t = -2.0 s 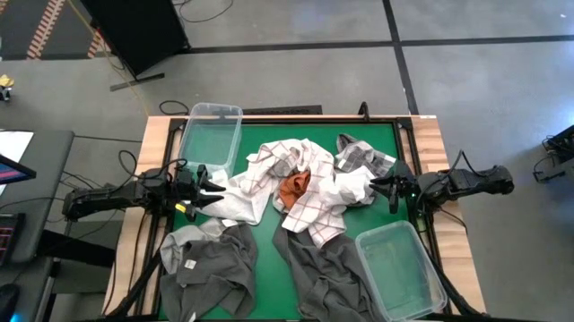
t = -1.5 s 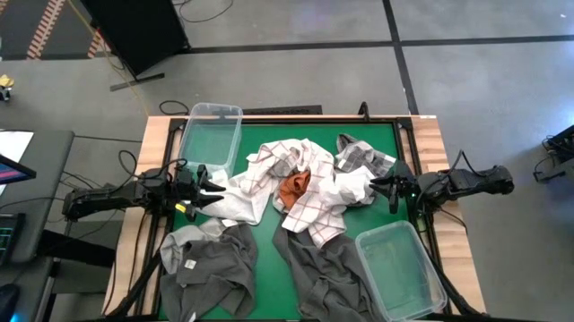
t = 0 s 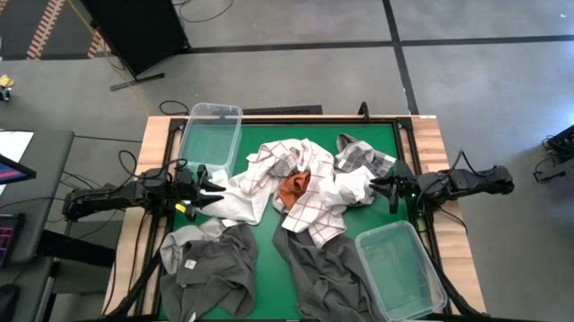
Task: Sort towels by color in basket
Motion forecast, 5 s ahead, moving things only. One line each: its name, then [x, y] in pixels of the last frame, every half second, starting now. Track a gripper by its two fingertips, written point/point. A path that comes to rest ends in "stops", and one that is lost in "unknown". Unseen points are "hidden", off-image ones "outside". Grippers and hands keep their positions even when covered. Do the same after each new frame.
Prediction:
robot's left gripper: [226, 191]/[225, 198] [226, 192]/[225, 198] [226, 192]/[225, 198] [226, 191]/[225, 198] [226, 191]/[225, 198] [226, 191]/[225, 198] [226, 191]/[225, 198] [226, 191]/[225, 198] [223, 187]/[222, 194] [216, 180]/[214, 187] [183, 172]/[181, 181]
robot's right gripper: [369, 185]/[370, 181] [369, 185]/[370, 180] [369, 185]/[370, 180] [369, 175]/[369, 172] [371, 170]/[371, 167] [371, 169]/[370, 164] [364, 174]/[364, 169] [366, 178]/[366, 173] stops

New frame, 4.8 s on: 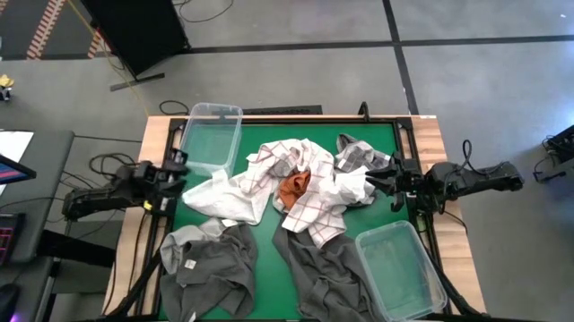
white towel: [347, 187] [347, 187] [347, 187] [347, 187] [349, 186] [350, 184] [351, 177] [290, 127] [216, 105] [210, 129] [210, 143]
robot's left gripper: [189, 171]/[187, 179] [225, 170]/[223, 183] [288, 178]/[284, 199] [329, 190]/[323, 209] [346, 184]/[342, 202] [343, 182]/[342, 186] [340, 169]/[340, 169] [277, 107]/[277, 107] [196, 80]/[196, 80] [196, 110]/[196, 110] [195, 124]/[195, 124]

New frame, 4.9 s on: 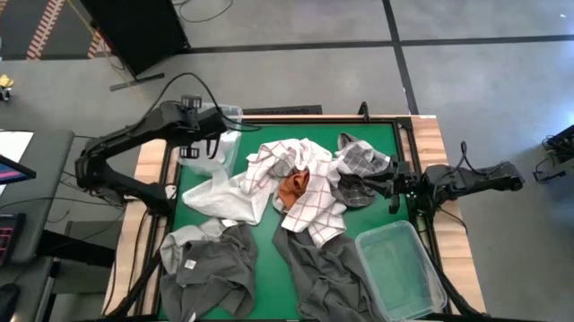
white towel with red checks: [300, 185] [300, 185] [300, 185] [300, 185] [300, 185] [300, 185] [301, 185] [302, 184] [303, 182] [285, 157] [248, 129]
orange towel: [294, 191] [294, 191] [294, 191] [294, 191] [294, 191] [294, 191] [294, 190] [294, 190] [294, 190] [284, 184] [274, 183]
light gray towel: [283, 178] [283, 178] [283, 178] [283, 178] [283, 178] [283, 178] [284, 178] [284, 176] [285, 174] [268, 162] [244, 178]
robot's left gripper: [195, 123]/[195, 123] [209, 137]/[209, 137] [215, 147]/[215, 149] [218, 137]/[217, 147] [249, 129]/[248, 143] [273, 147]/[271, 159] [274, 147]/[273, 162] [274, 156]/[274, 160] [274, 144]/[274, 145] [249, 106]/[249, 106] [220, 85]/[220, 85]

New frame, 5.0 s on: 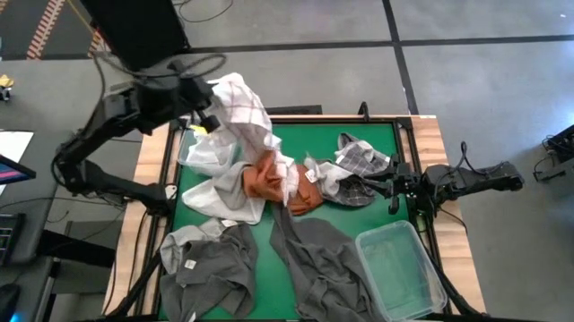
white towel with red checks: [248, 129] [257, 132] [276, 167] [283, 182] [286, 185] [287, 186] [287, 184] [288, 171] [279, 145] [246, 127] [213, 110]
orange towel: [274, 183] [270, 202] stops
robot's left gripper: [220, 85]/[220, 85] [237, 91]/[237, 92] [281, 139]/[281, 139] [280, 163]/[280, 164] [281, 172]/[279, 187] [285, 181]/[281, 198] [283, 184]/[283, 185] [292, 153]/[292, 154] [249, 107]/[249, 108] [200, 73]/[201, 74] [152, 53]/[154, 54]

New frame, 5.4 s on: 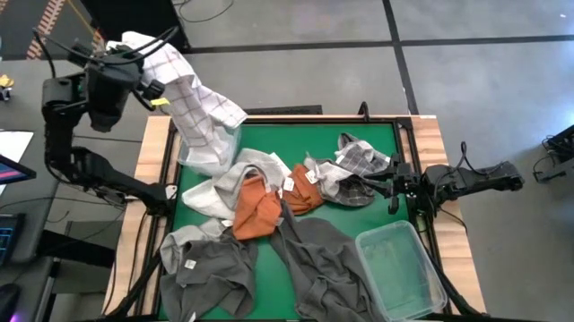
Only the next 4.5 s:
white towel with red checks: [187, 96] [178, 91] [191, 102] [205, 115] [207, 122] [208, 130] [209, 138] stops
robot's left gripper: [128, 49]/[130, 51] [109, 47]/[111, 48] [134, 56]/[136, 58] [185, 72]/[186, 74] [199, 104]/[200, 106] [198, 128]/[198, 130] [211, 142]/[211, 144] [212, 142]/[214, 152] [220, 119]/[225, 131] [225, 122]/[229, 132]

